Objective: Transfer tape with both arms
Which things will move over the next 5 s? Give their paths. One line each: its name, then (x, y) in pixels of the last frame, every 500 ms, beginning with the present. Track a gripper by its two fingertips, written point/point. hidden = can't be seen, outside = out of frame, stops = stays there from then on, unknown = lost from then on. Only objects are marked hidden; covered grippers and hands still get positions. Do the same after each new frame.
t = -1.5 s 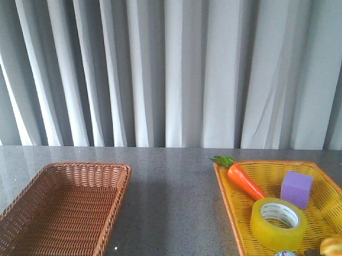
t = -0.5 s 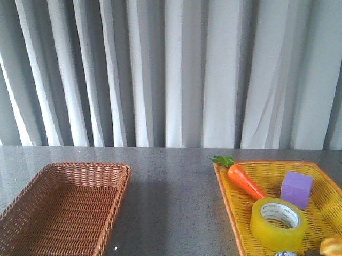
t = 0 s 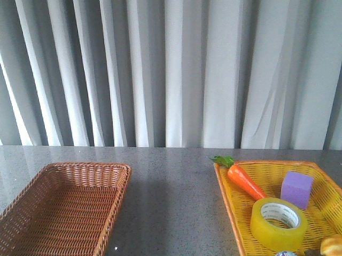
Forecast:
yellow tape roll: (278, 224) (278, 224) (278, 224) (278, 223) (278, 222) (244, 223) (203, 226) (168, 229) (164, 230) stops
orange toy carrot: (242, 179) (242, 179) (242, 179) (245, 179) (249, 179) (253, 179) stops
purple foam cube: (297, 190) (297, 190) (297, 190) (300, 190) (303, 191) hidden hidden (308, 193) stops
robot's right gripper: outside outside (301, 186)/(328, 183) (286, 214)/(308, 210) (294, 218)/(303, 217) (269, 140)/(277, 140) (184, 186)/(191, 183) (180, 216)/(186, 212) (175, 210)/(187, 204) (197, 126)/(207, 121) (325, 187)/(325, 187)

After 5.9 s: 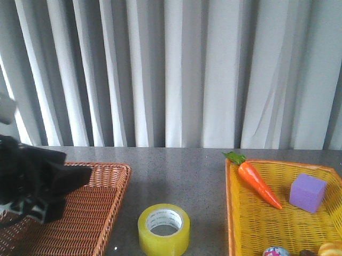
yellow tape roll: (164, 230) (164, 230) (164, 230) (163, 230) (160, 230) (146, 179) (71, 191) (59, 213) (63, 225) stops
robot's left gripper: (60, 163)/(79, 176) (146, 178)/(159, 189) (156, 190)/(166, 202) (149, 209)/(159, 221) (152, 212)/(156, 217) (147, 170)/(152, 175) (41, 163)/(48, 166) (50, 214)/(56, 216) (49, 215)/(56, 216) (45, 199)/(58, 201) (22, 138)/(24, 138)

